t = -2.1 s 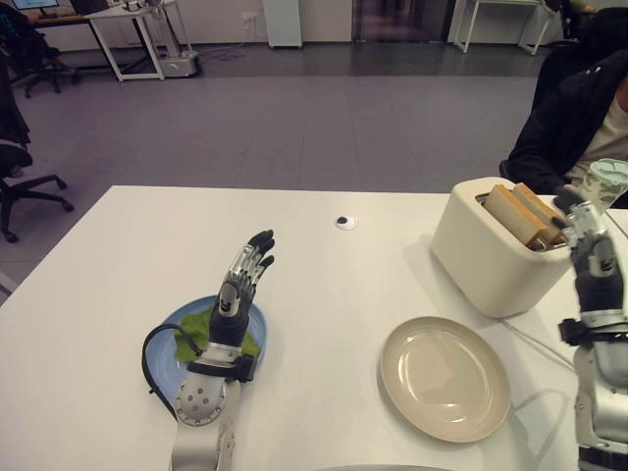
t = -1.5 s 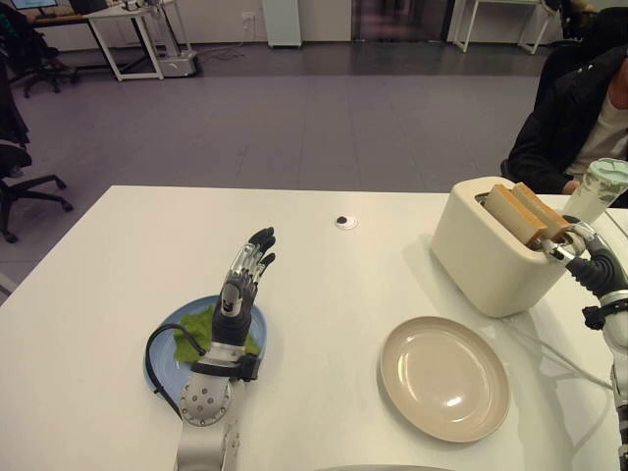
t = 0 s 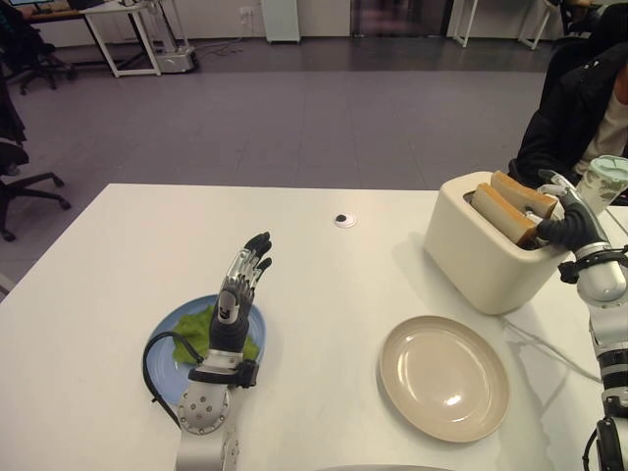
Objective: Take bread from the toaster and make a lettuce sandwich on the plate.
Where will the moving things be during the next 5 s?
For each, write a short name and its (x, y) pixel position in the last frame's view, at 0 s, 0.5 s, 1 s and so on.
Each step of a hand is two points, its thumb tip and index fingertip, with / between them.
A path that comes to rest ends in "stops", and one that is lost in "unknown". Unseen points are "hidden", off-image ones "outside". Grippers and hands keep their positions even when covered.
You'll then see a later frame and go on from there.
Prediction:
white bread slice: (521, 210) (503, 274) (486, 324) (471, 352) (455, 379) (448, 391) stops
green lettuce leaf: (215, 338) (215, 338) (215, 338) (215, 338) (215, 338) (215, 338) (243, 319) (336, 318) (464, 384) (455, 382) (446, 380)
beige plate: (444, 379) (444, 379) (446, 381) (448, 386) (451, 391) stops
left robot hand: (227, 291)/(267, 234) (225, 288)/(265, 229) (223, 295)/(255, 237) (221, 318)/(234, 263) (219, 340)/(213, 290) (200, 349)/(193, 312) (212, 319)/(214, 296) (309, 301)/(311, 279) (444, 350)/(452, 333) (421, 347)/(426, 312) (398, 345)/(400, 292)
right robot hand: (527, 213)/(542, 188) (519, 271)/(510, 247) (521, 297)/(489, 273) (537, 274)/(484, 253) (553, 251)/(479, 233) (584, 228)/(489, 212) (608, 209)/(504, 192) (607, 196)/(516, 178) (594, 188)/(530, 171) (553, 208)/(527, 185) (512, 227)/(524, 199)

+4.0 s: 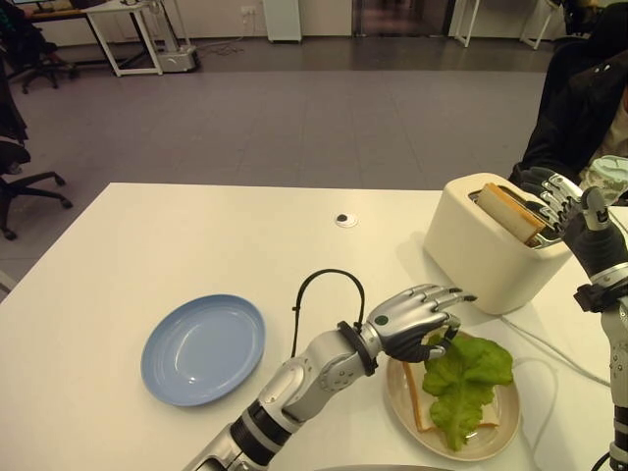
white bread slice: (507, 227) (503, 224) (498, 221) (499, 213) (501, 216) (503, 223) (504, 226) (511, 203) (521, 203) (476, 344) (455, 375)
green lettuce leaf: (464, 384) (455, 382) (446, 380) stops
left robot hand: (444, 350)/(452, 333) (421, 347)/(426, 312) (398, 345)/(400, 292) (392, 350)/(392, 289) (392, 351)/(392, 291) (393, 351)/(393, 288) (393, 351)/(393, 288) (393, 352)/(393, 288) (390, 341)/(388, 273) (394, 337)/(394, 256) (392, 339)/(395, 260)
right robot hand: (594, 188)/(530, 171) (553, 208)/(527, 185) (512, 227)/(524, 199) (507, 222)/(528, 197) (510, 229)/(530, 201) (500, 229)/(518, 199) (499, 229)/(514, 201) (518, 205)/(533, 177) (547, 198)/(554, 161) (488, 325)/(481, 295) (504, 317)/(463, 293)

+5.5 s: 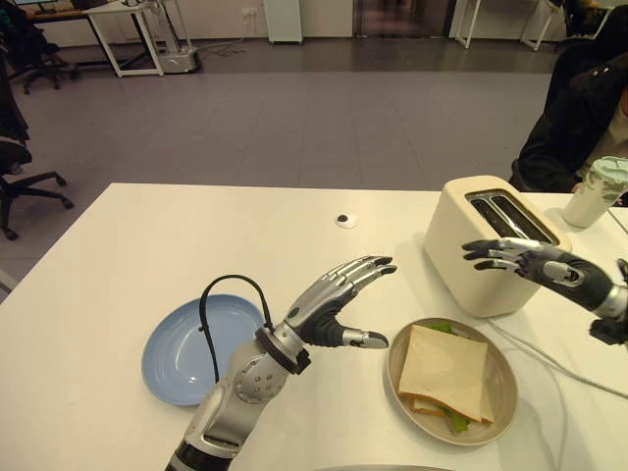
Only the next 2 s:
white bread slice: (448, 382) (442, 378) (411, 334) (374, 271) (373, 264)
white bread slice: (444, 372) (439, 370) (414, 328) (381, 267) (379, 260)
green lettuce leaf: (446, 371) (442, 369) (412, 325) (373, 261) (372, 254)
beige plate: (452, 382) (443, 379) (408, 333) (374, 269) (372, 262)
left robot hand: (388, 342)/(395, 268) (365, 380)/(372, 370) (361, 384)/(367, 372) (350, 325)/(359, 300) (336, 287)/(354, 238)
right robot hand: (545, 268)/(464, 247) (542, 392)/(530, 378) (467, 383)/(458, 368) (424, 312)/(412, 287) (465, 281)/(438, 234)

